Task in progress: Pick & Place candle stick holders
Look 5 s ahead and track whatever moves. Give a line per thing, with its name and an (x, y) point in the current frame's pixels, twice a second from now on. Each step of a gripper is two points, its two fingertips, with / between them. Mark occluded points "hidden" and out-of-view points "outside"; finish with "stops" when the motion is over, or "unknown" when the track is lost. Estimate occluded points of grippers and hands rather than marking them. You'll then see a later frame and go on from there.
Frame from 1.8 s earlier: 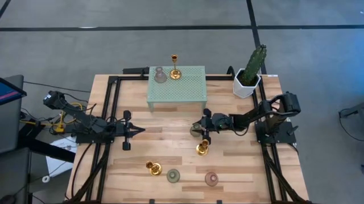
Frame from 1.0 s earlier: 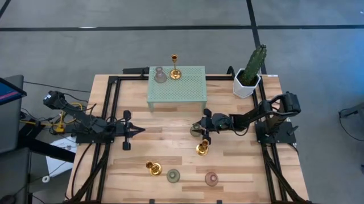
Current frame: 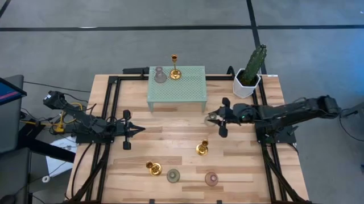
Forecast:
green glass candle holder: (211, 119) (210, 104) (197, 83) (192, 73) stops
robot's right gripper: (207, 119)/(208, 115) (206, 104)/(207, 99) (192, 82)/(193, 78) (186, 71)/(188, 67) (189, 68)/(191, 64) (190, 68)/(192, 65) (190, 69)/(192, 66) (190, 70)/(193, 66) (190, 69)/(194, 63) (203, 72)/(206, 65) (221, 99)/(221, 98)

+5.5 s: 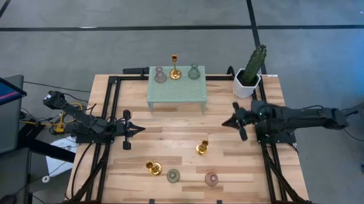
gold candlestick holder: (202, 148) (202, 148) (202, 148) (202, 148) (202, 148) (200, 141) (194, 120) (184, 101) (180, 84) (180, 79) (179, 83)
robot's right gripper: (222, 125)/(222, 125) (219, 141)/(219, 140) (213, 144)/(212, 140) (205, 149)/(203, 142) (199, 153)/(199, 150) (198, 145)/(198, 145) (191, 127)/(191, 127) (181, 102)/(181, 101) (174, 83)/(174, 83) (177, 80)/(177, 80) (177, 86)/(177, 86)

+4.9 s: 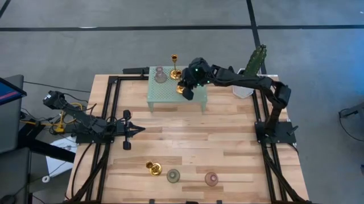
robot's right gripper: (178, 85)/(178, 85) (174, 82)/(174, 82) (175, 81)/(175, 81) (175, 81)/(175, 81) (172, 82)/(172, 82) (172, 85)/(172, 82) (174, 87)/(175, 82) (185, 90)/(185, 89) (198, 101)/(198, 101) (210, 112)/(210, 112) (214, 125)/(214, 125)

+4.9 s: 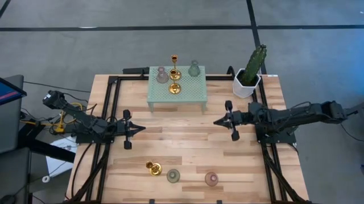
robot's left gripper: (146, 128)/(146, 128) (146, 129)/(146, 129) (144, 152)/(144, 152) (144, 154)/(144, 154) (144, 154)/(144, 154) (147, 149)/(147, 149) (148, 149)/(148, 150) (149, 149)/(149, 150) (150, 146)/(150, 146) (151, 141)/(151, 142) (152, 141)/(151, 141)
robot's right gripper: (213, 123)/(213, 123) (215, 128)/(215, 128) (215, 129)/(215, 129) (215, 128)/(215, 128) (218, 142)/(218, 142) (220, 148)/(220, 148) (219, 147)/(219, 147) (219, 146)/(219, 146) (225, 158)/(225, 158) (228, 169)/(228, 169) (221, 183)/(221, 183)

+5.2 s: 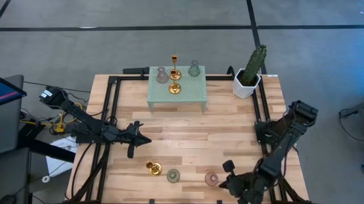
pink glass candle holder: (212, 179) (212, 179) (212, 178) (213, 178) (213, 178) (212, 177) (212, 177) (212, 176) (207, 169) (198, 158) (189, 147)
robot's right gripper: (219, 185)/(219, 185) (217, 184)/(215, 182) (216, 182)/(214, 177) (217, 182)/(216, 179) (217, 180)/(216, 179) (216, 178)/(215, 178) (216, 179)/(215, 176) (216, 178)/(215, 176) (212, 172)/(212, 172) (200, 158)/(200, 158) (186, 143)/(186, 143)

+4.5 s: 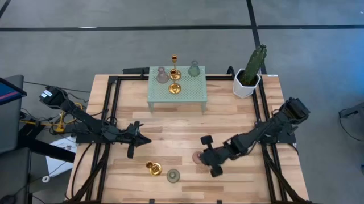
pink glass candle holder: (198, 158) (189, 147) stops
robot's left gripper: (151, 142)/(151, 142) (152, 141)/(152, 141) (153, 136)/(153, 136) (161, 134)/(161, 134) (177, 140)/(177, 140) (182, 141)/(182, 141) (184, 139)/(183, 143) (190, 141)/(188, 151) (194, 141)/(192, 152) (194, 143)/(192, 150) (194, 143)/(193, 149)
robot's right gripper: (200, 158)/(200, 158) (186, 143)/(186, 143) (188, 135)/(188, 135) (196, 143)/(196, 143) (204, 133)/(204, 133) (219, 130)/(219, 130) (224, 127)/(224, 127) stops

